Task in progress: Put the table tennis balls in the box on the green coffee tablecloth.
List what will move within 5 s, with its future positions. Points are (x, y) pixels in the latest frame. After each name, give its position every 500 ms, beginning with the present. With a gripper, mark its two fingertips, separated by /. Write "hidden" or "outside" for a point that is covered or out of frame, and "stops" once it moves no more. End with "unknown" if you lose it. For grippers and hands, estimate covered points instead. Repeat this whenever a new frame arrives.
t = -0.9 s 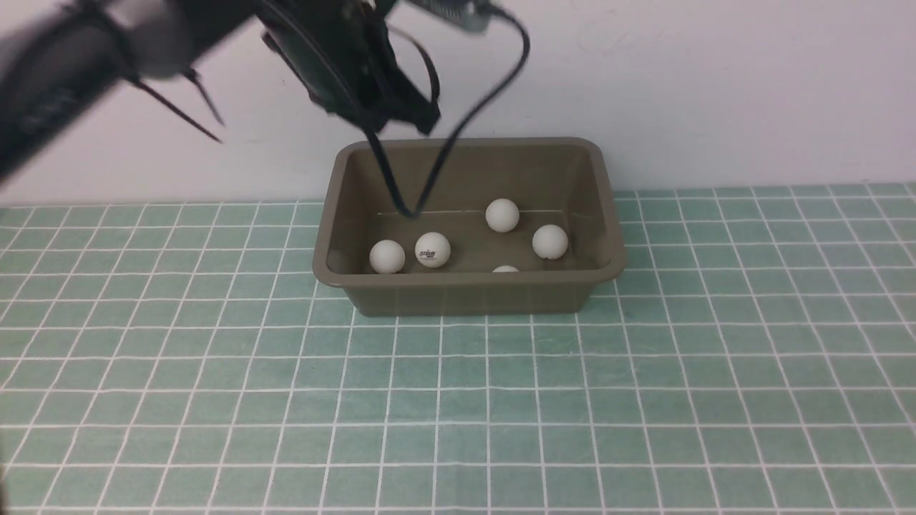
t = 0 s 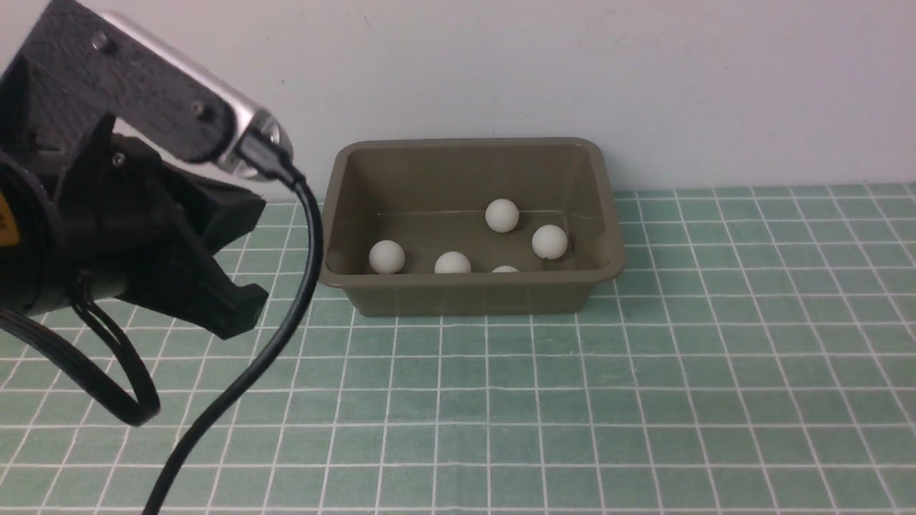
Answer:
robot's left gripper: (169, 203)/(169, 203) outside outside outside outside stops

